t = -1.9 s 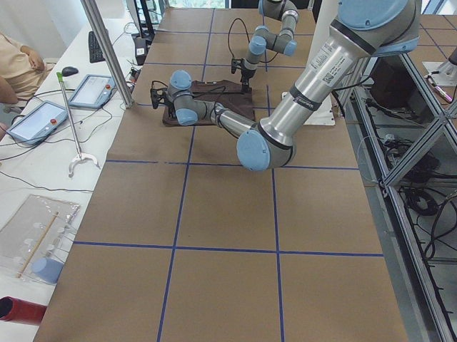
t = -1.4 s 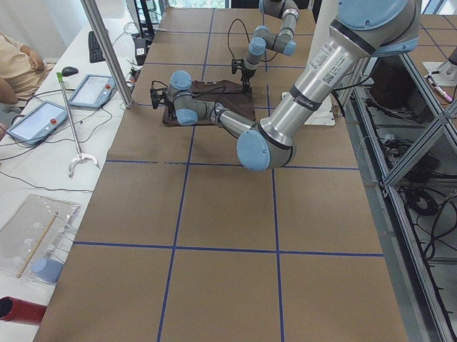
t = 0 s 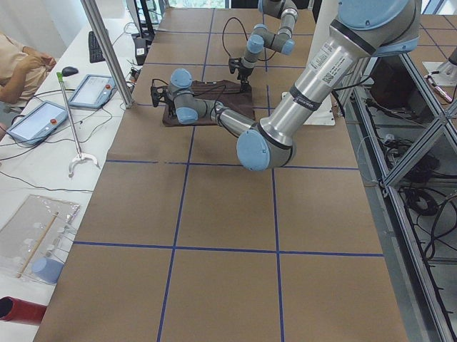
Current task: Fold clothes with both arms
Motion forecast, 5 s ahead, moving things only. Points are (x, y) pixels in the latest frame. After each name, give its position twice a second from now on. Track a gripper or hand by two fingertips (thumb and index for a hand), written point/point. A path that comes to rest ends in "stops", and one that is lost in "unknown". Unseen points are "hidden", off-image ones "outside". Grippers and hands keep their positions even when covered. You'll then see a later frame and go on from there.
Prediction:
hand on the left: (37, 58)/(42, 63) (37, 58)/(43, 63) (36, 58)/(43, 63) outside outside outside (14, 84)/(15, 89) outside outside outside outside
hand on the right: (47, 60)/(53, 66) (46, 58)/(51, 63) (44, 56)/(49, 61) (33, 59)/(39, 65) (23, 62)/(29, 68) (12, 65)/(19, 70) (18, 65)/(24, 69) (20, 67)/(26, 71) (21, 70)/(26, 75) (29, 72)/(35, 76) (34, 72)/(40, 76)
robot's left gripper: (169, 116)/(168, 104) (170, 114)/(168, 102) (170, 113)/(168, 100) (171, 110)/(169, 98) (171, 109)/(169, 97) (171, 108)/(170, 96) (172, 108)/(170, 95) (172, 107)/(170, 94) (179, 104)/(176, 91) (223, 109)/(218, 97) (248, 119)/(242, 109)
robot's right gripper: (241, 91)/(239, 79) (242, 92)/(239, 81) (243, 85)/(240, 73) (245, 85)/(244, 74) (244, 90)/(250, 82) (242, 91)/(250, 87) (241, 90)/(247, 87) (243, 88)/(243, 88) (243, 87)/(244, 87) (246, 84)/(247, 83) (247, 84)/(247, 83)

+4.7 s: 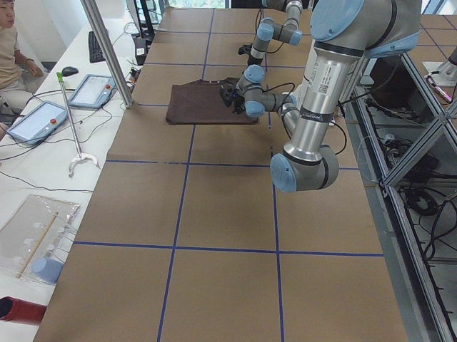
dark brown shirt: (212, 102) (212, 102) (212, 102) (213, 102) (218, 101) (222, 100) (224, 99) (221, 101) (215, 103) (212, 104) (211, 105)
hand on the left: outside outside outside outside outside outside (31, 92)/(33, 97) (26, 78)/(27, 80) (13, 43)/(11, 37) (6, 23)/(2, 14) (7, 28)/(4, 21)
robot's left gripper: (237, 113)/(231, 102) (252, 121)/(245, 111) (259, 124)/(252, 115) (258, 121)/(256, 119) (259, 115)/(258, 115) (266, 98)/(266, 98) (261, 84)/(261, 83) (230, 89)/(230, 89) (208, 100)/(208, 100) (183, 120)/(181, 115) (176, 124)/(174, 108)
robot's right gripper: (247, 84)/(247, 83) (247, 84)/(248, 84) (247, 84)/(248, 84) (247, 84)/(248, 83) (248, 83)/(248, 83) (253, 75)/(254, 75) (254, 63)/(255, 62) (230, 66)/(231, 66) (213, 79)/(214, 79) (189, 82)/(193, 81) (178, 73)/(188, 69)

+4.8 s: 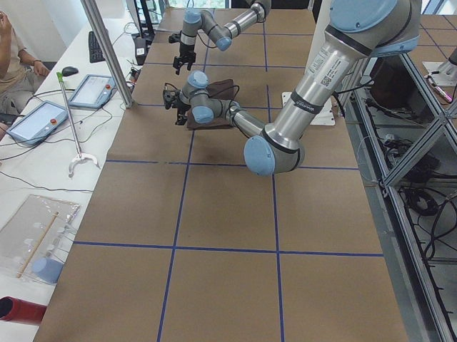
hand on the left: (6, 24)/(2, 15) (8, 37)/(7, 33) (9, 50)/(11, 51) (10, 62)/(15, 67) (12, 72)/(16, 77) (13, 82)/(17, 87) (14, 85)/(18, 90) (15, 58)/(19, 65) (16, 32)/(21, 39) (34, 44)/(37, 52) (51, 56)/(52, 64)
hand on the right: (38, 71)/(44, 76) (31, 71)/(37, 76) (23, 71)/(30, 76) (17, 71)/(24, 77) (15, 72)/(21, 79) (13, 73)/(17, 81) (11, 73)/(14, 83) outside outside outside (47, 26)/(50, 31)
robot's left gripper: (176, 123)/(174, 110) (167, 134)/(170, 118) (138, 170)/(151, 154) (141, 198)/(155, 180) (153, 203)/(165, 184) (157, 202)/(170, 182) (157, 199)/(170, 180) (158, 200)/(171, 180) (163, 202)/(174, 182) stops
robot's right gripper: (178, 75)/(188, 72) (180, 60)/(187, 54) (186, 22)/(188, 16) (196, 11)/(197, 5) (199, 14)/(199, 8) stops

